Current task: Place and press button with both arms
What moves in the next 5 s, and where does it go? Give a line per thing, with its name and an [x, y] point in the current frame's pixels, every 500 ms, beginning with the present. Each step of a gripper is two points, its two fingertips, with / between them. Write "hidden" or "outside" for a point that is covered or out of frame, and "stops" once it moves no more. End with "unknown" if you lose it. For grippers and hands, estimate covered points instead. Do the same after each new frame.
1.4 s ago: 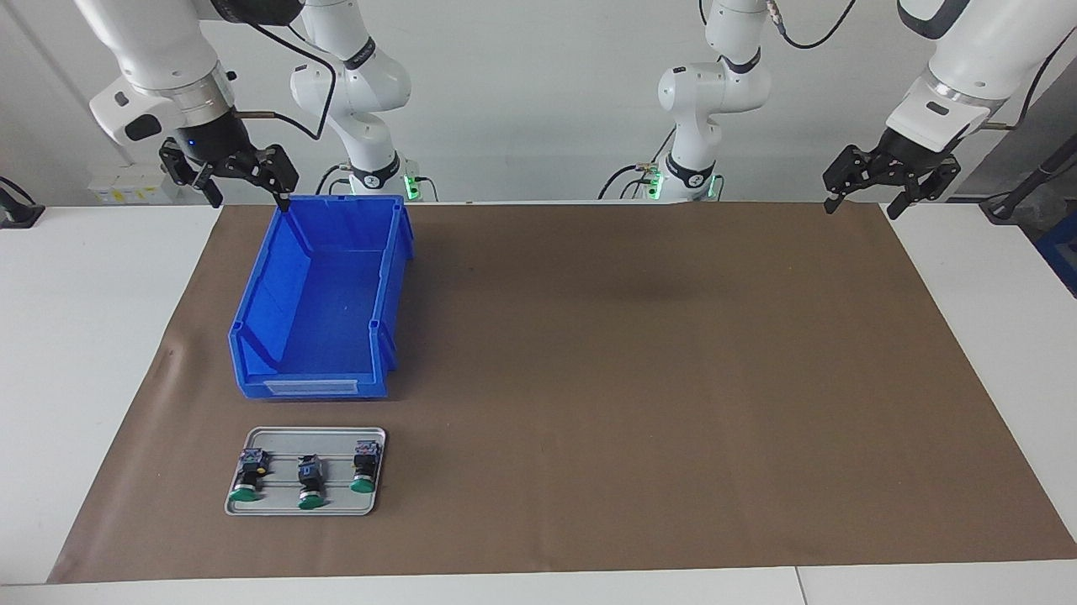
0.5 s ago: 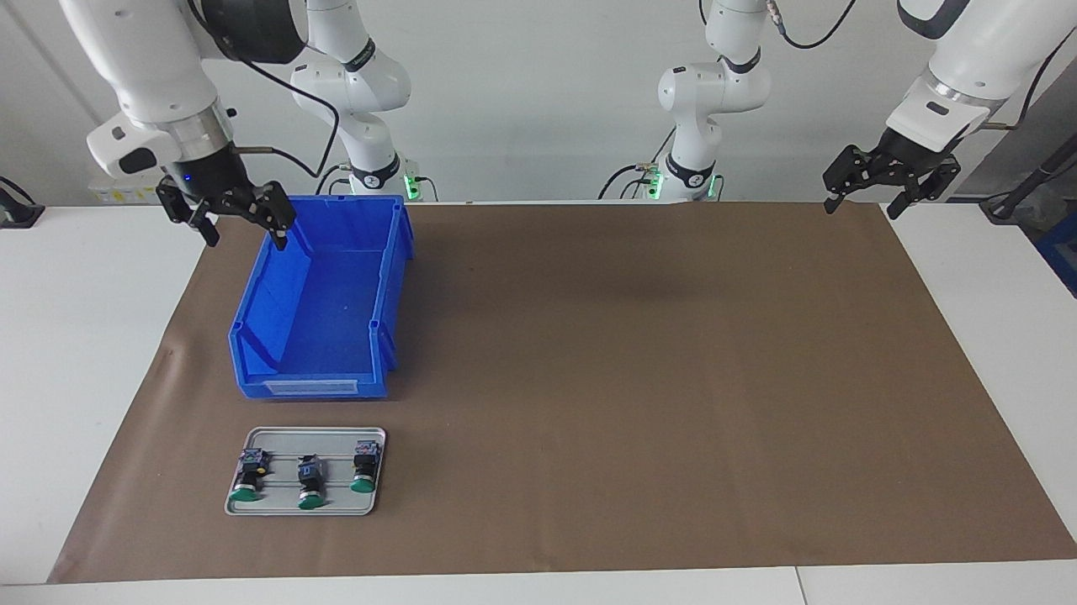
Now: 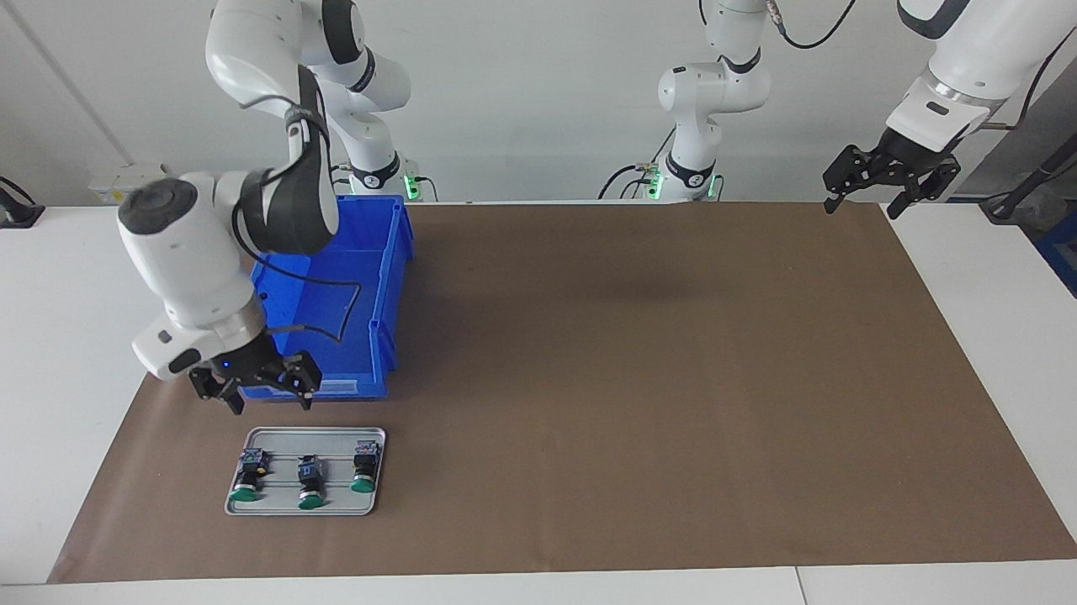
green-capped push button: [310, 481] [310, 481] [310, 481] [299, 482] [308, 452] [428, 382] [543, 347] [611, 335] [617, 345] stops
robot's right gripper: [242, 411]/[305, 407] [266, 490]/[324, 478] [286, 486]/[334, 476] [289, 479]/[308, 475] [305, 441]/[325, 443] [441, 366]/[455, 377] [572, 313]/[580, 326] [623, 332]/[628, 344] [619, 341]/[624, 353] [618, 343]/[623, 355] [614, 329]/[630, 359]

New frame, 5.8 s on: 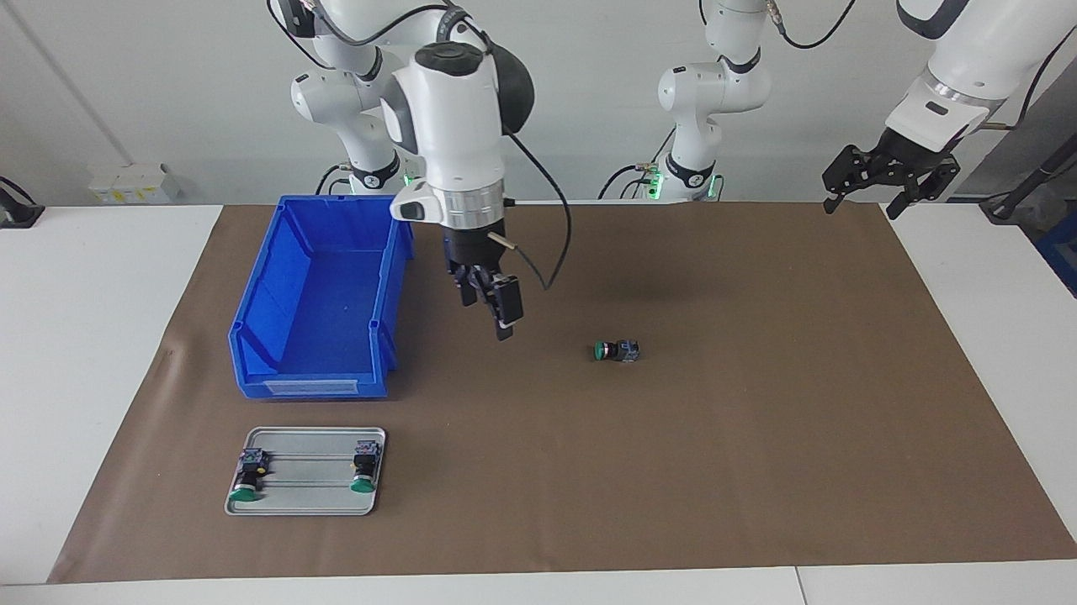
green-capped push button: [616, 351] [616, 351] [616, 351] [616, 351] [616, 351] [616, 351] [616, 351] [616, 351] [620, 350] [638, 347] [656, 344]
robot's left gripper: [833, 208]/[892, 212] [820, 215]/[881, 221] [740, 230]/[798, 252] [673, 233]/[705, 266] [613, 270]/[633, 304] [597, 307]/[615, 341] [591, 330]/[606, 363] [592, 336]/[605, 365] [595, 348]/[602, 363] [597, 347]/[606, 363] [631, 338]/[641, 354]
robot's right gripper: [472, 305]/[504, 336] [300, 282]/[346, 305] [225, 213]/[286, 222] [245, 212]/[303, 219] [235, 208]/[296, 212] [240, 210]/[300, 214] [236, 201]/[297, 205] stops

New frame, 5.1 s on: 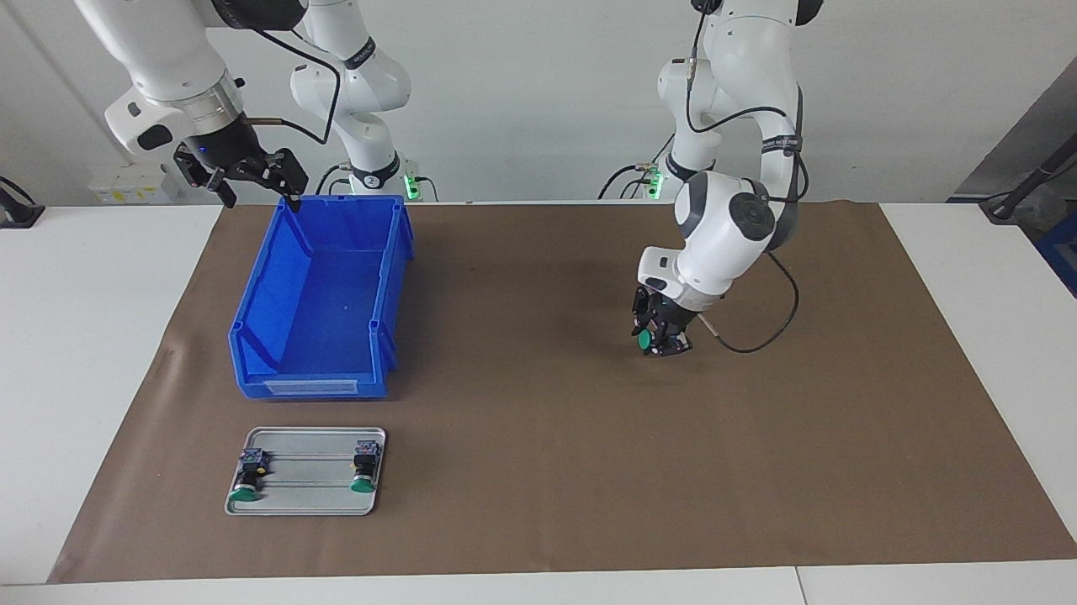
green-capped push button: [660, 343] [667, 338] [661, 327] [656, 309] stops
robot's left gripper: [637, 336]/[648, 353] [654, 330]/[664, 348] [648, 318]/[659, 336] [648, 297]/[657, 313] [650, 291]/[659, 308] [648, 284]/[660, 307] [662, 283]/[676, 308] [706, 273]/[717, 298] [746, 255]/[756, 277] [741, 278]/[741, 279] [696, 298]/[697, 299]
robot's right gripper: [234, 203]/[294, 208] [235, 203]/[295, 208] [235, 203]/[295, 208] [235, 203]/[295, 208] [232, 204]/[292, 209] [224, 216]/[285, 221] [222, 226]/[283, 231] stops

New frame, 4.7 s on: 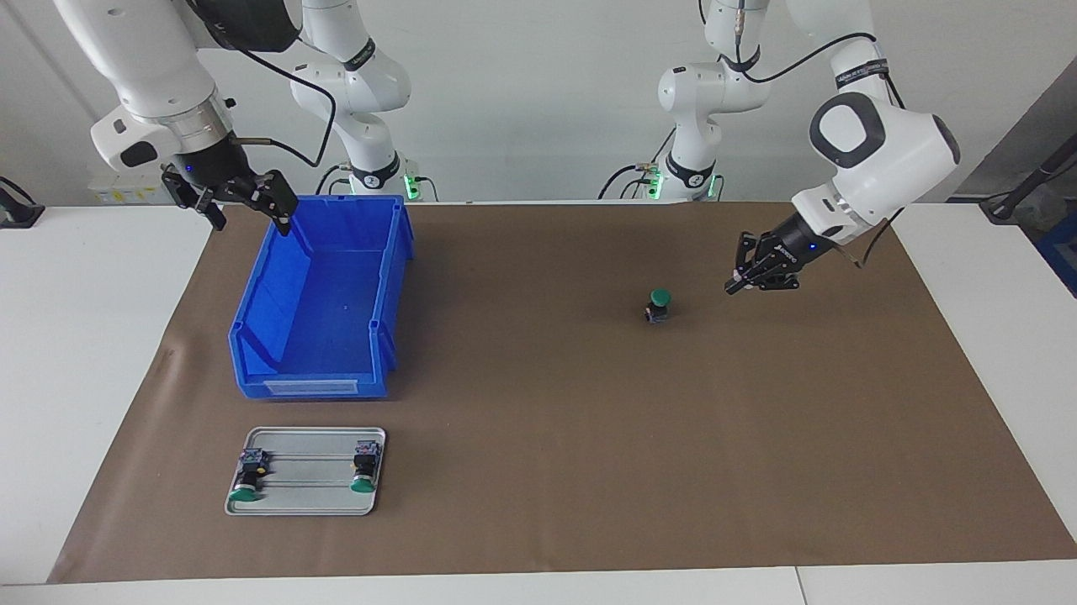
robot's left gripper: [731, 290]/[731, 290] [677, 297]/[677, 297] [670, 297]/[670, 297] [665, 301]/[665, 301] [679, 288]/[680, 288] [735, 259]/[773, 262] [799, 227]/[857, 226] [835, 211]/[897, 212] [807, 213]/[866, 216] stops
robot's right gripper: [223, 226]/[284, 231] [223, 226]/[284, 231] [223, 226]/[284, 231] [223, 226]/[284, 231] [223, 226]/[284, 231] [242, 228]/[303, 232] [380, 236]/[440, 234] [584, 276]/[638, 268] [640, 305]/[687, 296] [640, 299]/[683, 291] [640, 301]/[676, 293]

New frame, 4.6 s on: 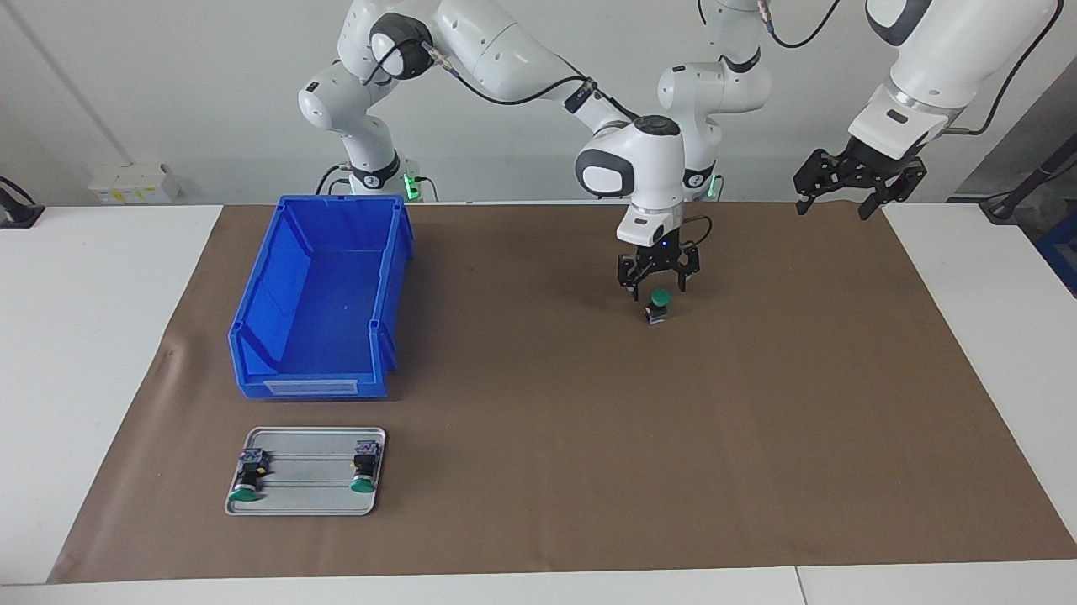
green-capped push button: [658, 306] [658, 306] [658, 306] [658, 306] [658, 306] [658, 306] [612, 307] [528, 309] [440, 312] [320, 319] [315, 323]
robot's right gripper: [638, 299]/[681, 291] [641, 301]/[675, 294] [648, 303]/[679, 296] [648, 306]/[676, 298] [648, 308]/[676, 300] [648, 310]/[670, 304] [649, 311]/[667, 306] [593, 297]/[616, 296] [417, 315]/[444, 314] [305, 323]/[331, 321] [303, 329]/[326, 326]

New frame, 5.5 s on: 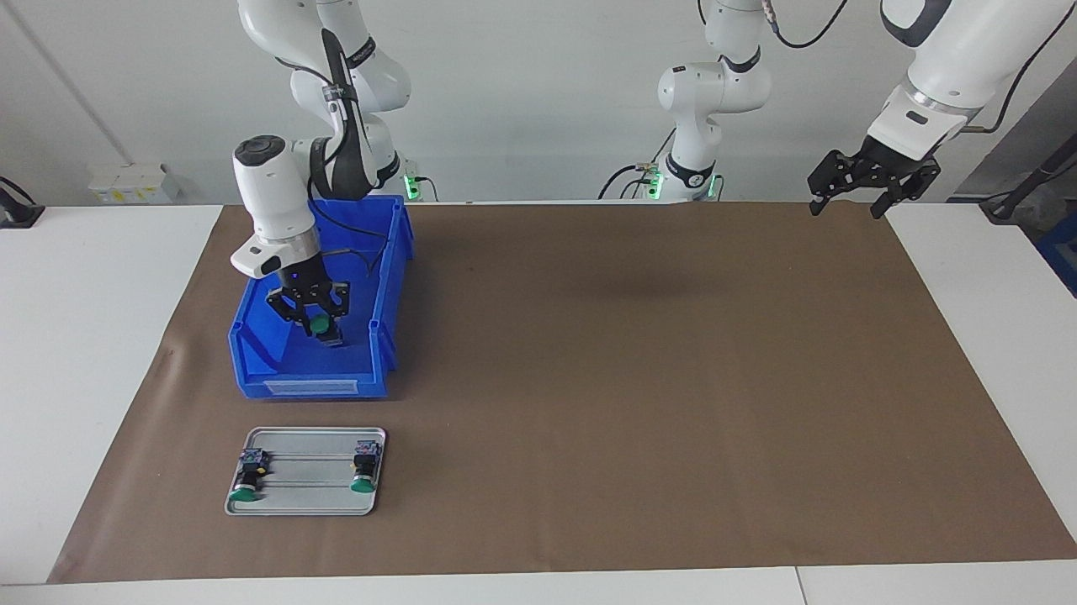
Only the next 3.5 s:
robot's right gripper: [312, 334]/[333, 332] [308, 336]/[344, 332] [275, 308]/[329, 304] [216, 247]/[278, 247] [184, 203]/[247, 209] [197, 210]/[258, 217] [198, 212]/[259, 219] [207, 213]/[267, 219]

